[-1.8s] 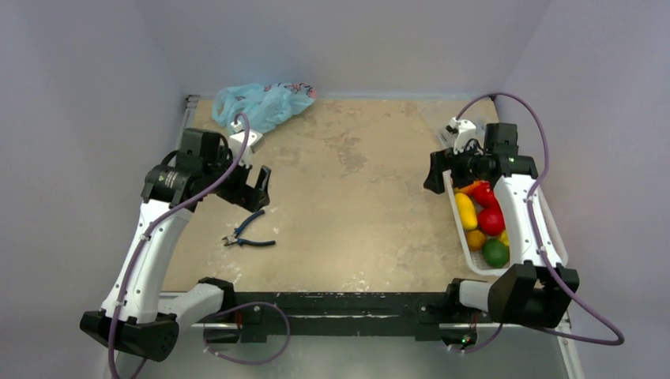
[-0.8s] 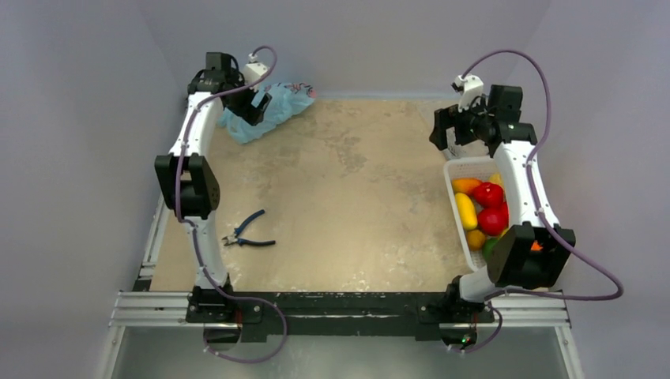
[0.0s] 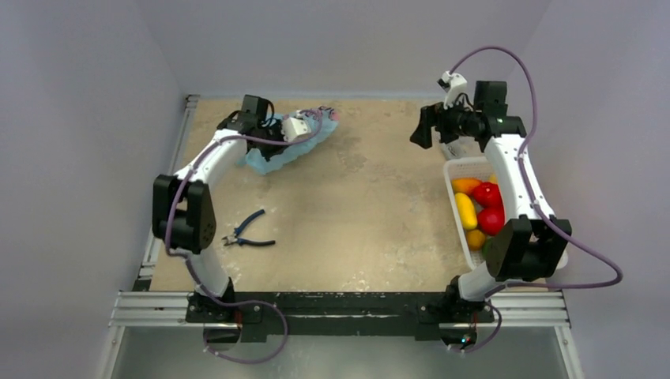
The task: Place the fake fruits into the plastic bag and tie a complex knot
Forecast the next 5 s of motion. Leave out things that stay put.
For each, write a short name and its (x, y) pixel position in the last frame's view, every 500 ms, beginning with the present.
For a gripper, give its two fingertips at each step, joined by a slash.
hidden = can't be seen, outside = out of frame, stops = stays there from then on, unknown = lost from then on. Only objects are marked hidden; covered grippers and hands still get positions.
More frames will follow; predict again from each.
light blue printed plastic bag: (291, 140) (338, 198) (342, 205) (339, 184) (345, 175) (344, 177) (333, 186) (325, 184) (320, 188) (321, 200) (317, 203)
robot's left gripper: (283, 152)/(283, 153) (311, 225)/(310, 226) (311, 234)/(311, 235) (290, 223)/(289, 229) (277, 184)/(293, 219) (290, 158)/(307, 177) (303, 171)/(316, 178) (313, 169)/(314, 169) (310, 175)/(311, 175) (320, 183)/(320, 182) (308, 190)/(308, 190)
robot's right gripper: (409, 139)/(433, 129) (371, 181)/(390, 169) (349, 208)/(358, 200) (366, 178)/(367, 178) (372, 155)/(373, 154) (367, 173)/(367, 172) (360, 179)/(360, 178) (357, 174)/(366, 159) (359, 164)/(374, 129) (318, 185)/(327, 150) (347, 155)/(348, 153)

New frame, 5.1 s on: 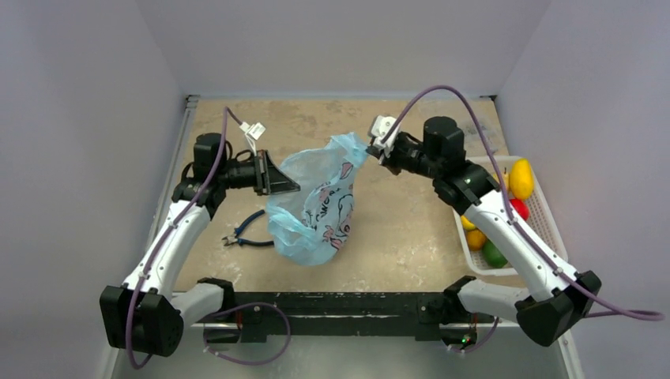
light blue printed plastic bag: (315, 202) (313, 183) (308, 179) (302, 170) (309, 164) (316, 159) (326, 164) (337, 170) (344, 176) (341, 168) (345, 162)
robot's left gripper: (300, 187)/(300, 186) (295, 175)/(296, 174) (292, 169)/(293, 169) (292, 159)/(292, 159) (300, 157)/(300, 157) (297, 155)/(297, 155) (255, 166)/(256, 166) (287, 171)/(288, 171) (299, 172)/(300, 172) (282, 122)/(300, 129) (267, 138)/(294, 150)
robot's right gripper: (365, 149)/(366, 148) (375, 132)/(376, 131) (365, 136)/(385, 129) (324, 175)/(344, 167) (298, 159)/(324, 164) (327, 155)/(329, 155) (391, 161)/(393, 161) (370, 166)/(393, 155) (362, 150)/(380, 118) (354, 169)/(354, 168) (366, 147)/(366, 147)

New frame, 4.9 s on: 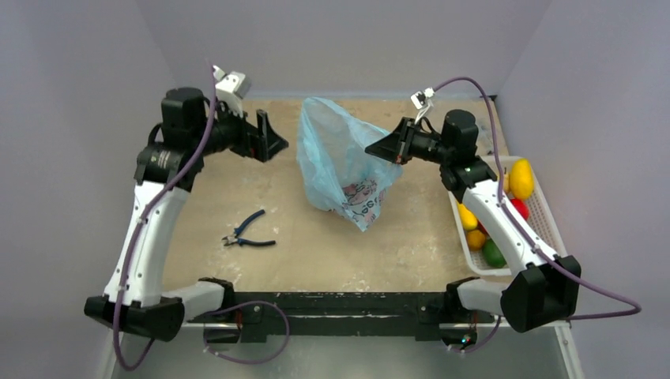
light blue printed plastic bag: (344, 162) (351, 162) (346, 150) (338, 162) (331, 175) (340, 196) (340, 195) (338, 196) (340, 197) (335, 212) (347, 219)
robot's left gripper: (260, 130)/(287, 141) (305, 164)/(327, 167) (273, 154)/(274, 154) (261, 176)/(266, 176) (258, 133)/(279, 158) (298, 137)/(312, 165) (297, 153)/(314, 185) (295, 175)/(315, 202) (295, 172)/(295, 172) (318, 174)/(318, 175) (326, 168)/(327, 169)
robot's right gripper: (366, 149)/(366, 148) (366, 146)/(366, 146) (407, 147)/(407, 147) (410, 153)/(411, 153) (391, 153)/(391, 152) (386, 153)/(387, 153) (386, 156)/(386, 156) (388, 158)/(389, 158) (387, 177)/(401, 171) (365, 175)/(370, 136) (338, 183)/(340, 175)

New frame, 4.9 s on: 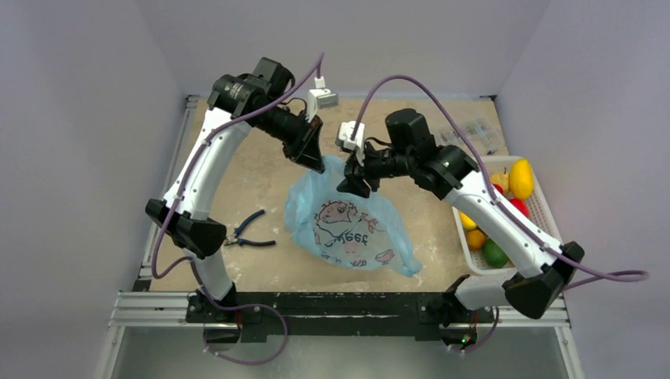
light blue printed plastic bag: (347, 221) (351, 201) (351, 189) (360, 184) (365, 185) (365, 183) (369, 176) (365, 211) (352, 219) stops
robot's left gripper: (325, 169)/(325, 170) (267, 127)/(286, 128) (281, 194)/(303, 203) (301, 192)/(330, 201) (312, 201)/(340, 215) (331, 198)/(360, 211) (326, 177)/(327, 177) (328, 203)/(329, 204) (323, 204)/(323, 204) stops
robot's right gripper: (338, 187)/(340, 172) (352, 166)/(353, 166) (365, 146)/(366, 147) (376, 148)/(377, 149) (379, 152)/(380, 153) (380, 154)/(381, 155) (396, 166)/(397, 167) (395, 166)/(418, 158) (448, 165)/(471, 154) (483, 180)/(514, 170) (472, 202)/(500, 190)

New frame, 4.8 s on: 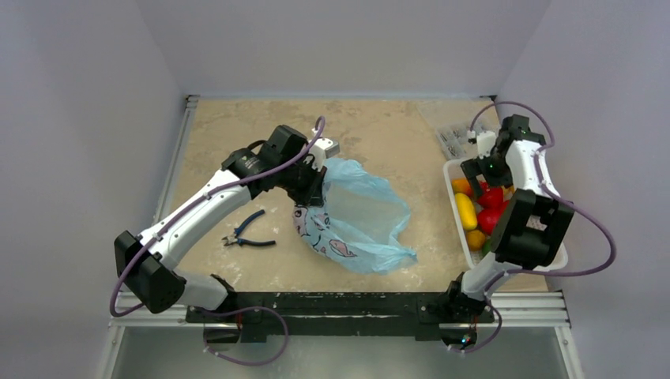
red bell pepper: (489, 195) (459, 177) (428, 159) (394, 172) (367, 198) (353, 216) (343, 228) stops
long yellow fruit: (466, 211) (465, 212) (464, 212) (464, 213) (464, 213) (464, 213) (464, 213) (464, 213) (465, 211) (433, 172) (396, 161)
robot's left gripper: (323, 203)/(323, 204) (323, 203)/(323, 204) (324, 205)/(325, 205) (328, 205)/(329, 206) (334, 207)/(334, 207) (330, 215)/(330, 216) (323, 215)/(324, 215) stops
robot's right gripper: (476, 198)/(505, 186) (475, 206)/(497, 194) (456, 154)/(475, 141) (392, 191)/(396, 169) (366, 211)/(364, 186) (364, 209)/(367, 176) (439, 182)/(459, 171) (462, 212)/(479, 208) (457, 214)/(472, 212) (465, 161)/(480, 154) (378, 174)/(385, 158)

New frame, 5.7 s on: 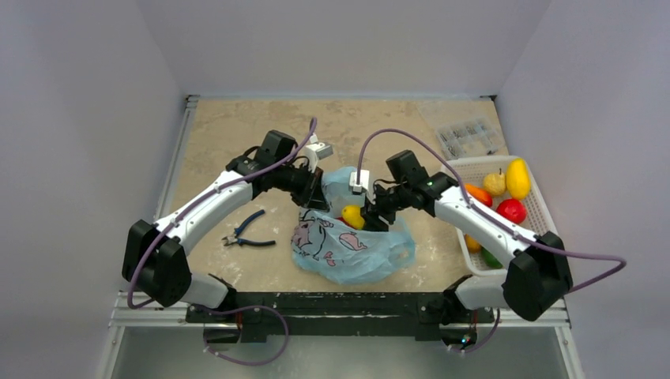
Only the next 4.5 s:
long yellow fruit: (357, 219) (367, 220) (371, 218) (371, 217) (371, 217) (371, 217) (371, 217) (380, 219) stops
red pomegranate: hidden hidden (490, 222) (490, 222) (494, 223) (474, 177) (406, 167) (357, 197) (348, 214) (347, 216)
round red fruit: (511, 211) (511, 211) (511, 211) (511, 211) hidden (499, 214) (497, 214) hidden hidden (495, 215)
yellow mango: (517, 179) (517, 179) hidden hidden hidden (506, 187) hidden (505, 195) stops
robot's right gripper: (363, 229)/(364, 213) (361, 226)/(366, 197) (413, 161)/(433, 138) (478, 213)/(505, 201) (481, 232)/(507, 222) (485, 200)/(505, 192) (401, 178)/(411, 161) (361, 220)/(365, 202) (356, 219)/(363, 193) (422, 173)/(441, 155)

